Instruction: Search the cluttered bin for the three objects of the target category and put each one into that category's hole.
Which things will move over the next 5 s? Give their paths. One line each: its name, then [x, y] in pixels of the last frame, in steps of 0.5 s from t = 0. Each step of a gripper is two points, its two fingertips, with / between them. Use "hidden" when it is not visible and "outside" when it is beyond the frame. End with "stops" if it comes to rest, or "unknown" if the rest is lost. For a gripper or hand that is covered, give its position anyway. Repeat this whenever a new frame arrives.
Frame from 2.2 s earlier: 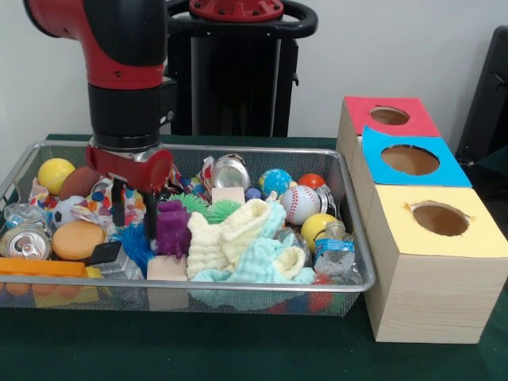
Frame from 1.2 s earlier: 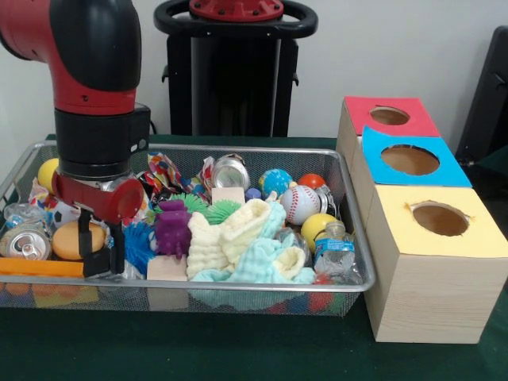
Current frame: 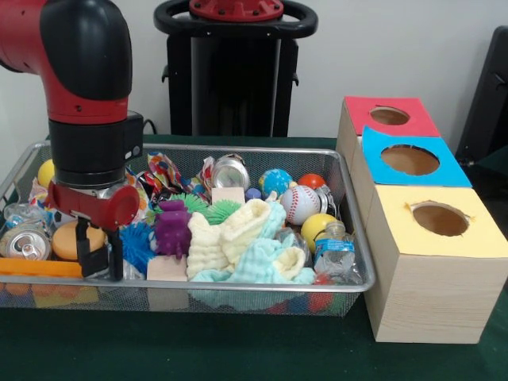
silver toy robot: [117, 279] [117, 279] [125, 275] [124, 275] [124, 274] [127, 268] [136, 253] [143, 247] [147, 244] [146, 244] [143, 251]
blue spiky toy: [135, 246] [135, 246] [140, 247] [140, 247] [140, 246] [143, 242] [152, 228] [159, 221] stops
purple spiky toy: [172, 229] [172, 229] [175, 228] [175, 228] [175, 228] [176, 227] [183, 223] [190, 221] stops
wooden cube: [167, 282] [167, 282] [172, 282] [172, 282] [173, 282] [174, 280] [175, 275] [178, 272] stops
gripper: [108, 276]/[84, 266] [109, 275]/[85, 266] [135, 286]/[111, 277] [134, 288]/[111, 279] [134, 288]/[111, 279] [136, 281]/[117, 270] [145, 267]/[132, 255] [150, 260]/[142, 248] [154, 257]/[149, 244] [149, 260]/[149, 247] [142, 268]/[149, 255]

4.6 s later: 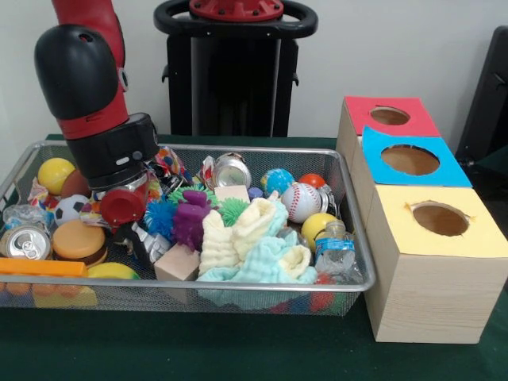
silver toy robot: [145, 244] [142, 252] [145, 252] [150, 250] [156, 248] [190, 244] [195, 243] [195, 241] [193, 227] [185, 189] [156, 181]
blue spiky toy: [162, 218] [162, 222] [167, 222] [171, 223] [175, 224] [174, 240] [176, 240] [177, 240] [174, 234] [172, 226] [169, 227]
purple spiky toy: [192, 219] [192, 221] [196, 222] [199, 222] [203, 221] [221, 214] [228, 213] [228, 212] [225, 205] [222, 185] [204, 185]
wooden cube: [178, 272] [180, 275] [183, 277] [185, 277] [189, 277] [206, 283] [210, 283] [208, 283] [194, 279] [160, 273] [160, 273]
yellow and mint cloth: [254, 254] [255, 254] [257, 254] [259, 254] [261, 253] [269, 249] [272, 250] [272, 250] [267, 249] [256, 246] [254, 248]
polka dot cloth: [120, 199] [120, 199] [120, 199] [120, 199] [121, 199] [113, 204] [114, 203] [114, 203] [114, 202] [111, 203] [107, 206]
gripper: [148, 261]/[149, 248] [143, 270]/[151, 256] [148, 270]/[158, 256] [149, 269]/[160, 256] [157, 266]/[169, 253] [190, 266]/[199, 252] [194, 264]/[205, 250] [195, 263]/[206, 249] [184, 252]/[189, 239] [189, 206]/[181, 194] [148, 194]/[138, 181]

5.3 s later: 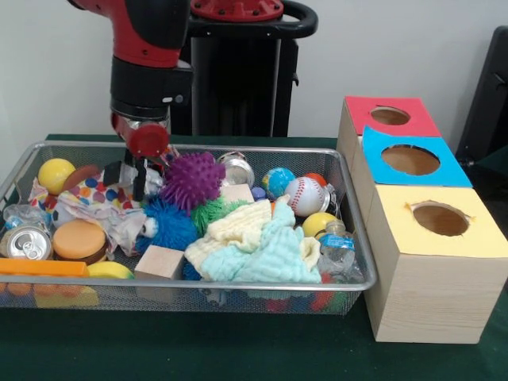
silver toy robot: [135, 179] [140, 174] [130, 163] [117, 154] [109, 147] [106, 143] [100, 143] [90, 144] stops
purple spiky toy: [193, 180] [190, 175] [184, 176] [173, 177] [167, 177] stops
polka dot cloth: [104, 207] [109, 201] [108, 198] stops
green spiky toy: [210, 216] [201, 210] [199, 210] stops
gripper: [133, 195]/[124, 182] [139, 190]/[128, 177] [127, 179]/[116, 166] [103, 167]/[94, 154] [96, 162]/[86, 149] [97, 164]/[87, 151] [93, 166]/[82, 155] [80, 166]/[67, 157] [40, 135]/[28, 126] [31, 121]/[16, 112] [104, 152]/[85, 145]

